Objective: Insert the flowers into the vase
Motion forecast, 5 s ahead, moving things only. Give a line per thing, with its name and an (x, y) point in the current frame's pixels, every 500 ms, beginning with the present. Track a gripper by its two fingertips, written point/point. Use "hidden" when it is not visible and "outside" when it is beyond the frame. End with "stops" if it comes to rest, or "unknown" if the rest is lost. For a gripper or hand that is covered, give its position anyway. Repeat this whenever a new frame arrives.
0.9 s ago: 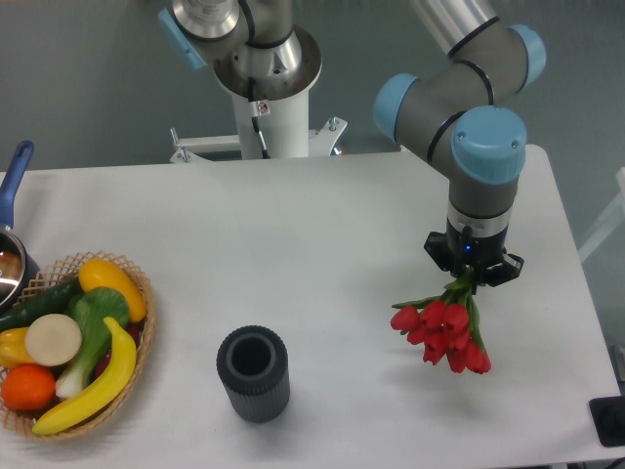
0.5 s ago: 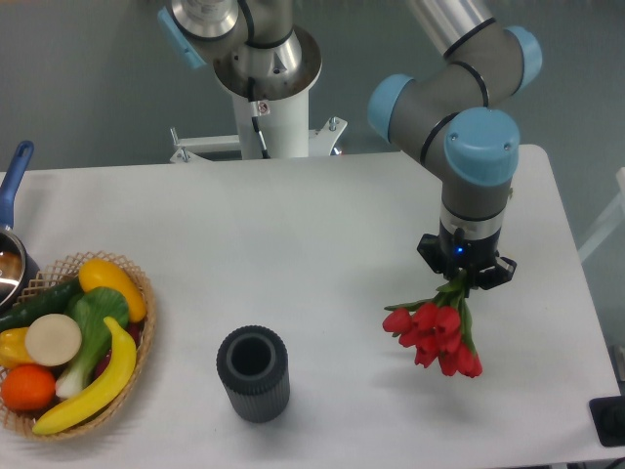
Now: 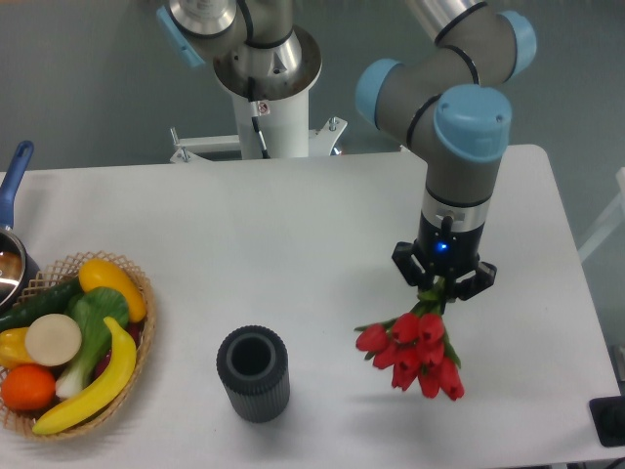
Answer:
red tulip bouquet: (416, 344) (343, 354) (270, 363) (215, 319) (205, 346) (202, 358) (189, 366) (189, 370) (214, 370) (241, 369) (258, 355)
gripper: (435, 305)/(435, 305) (377, 356)/(377, 356) (295, 357)/(295, 357) (236, 326)/(236, 326) (220, 355)/(219, 354) (222, 362)/(220, 360) (209, 368)/(207, 365) (206, 370)/(201, 365) (222, 377)/(213, 367) (261, 382)/(230, 349) (295, 366)/(247, 320)

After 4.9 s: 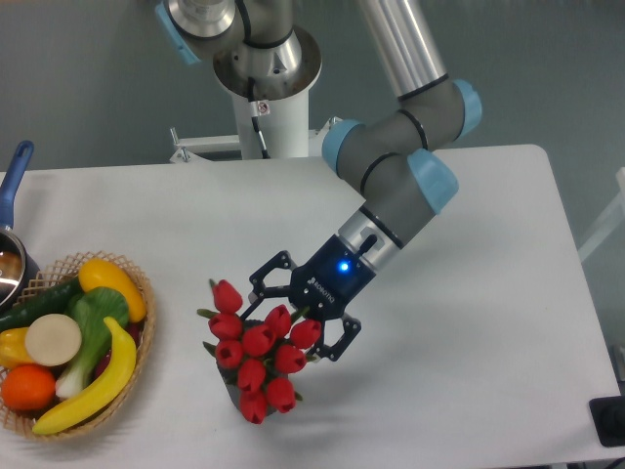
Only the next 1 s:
gripper: (292, 369)/(244, 323) (325, 347)/(274, 305) (433, 324)/(376, 301)

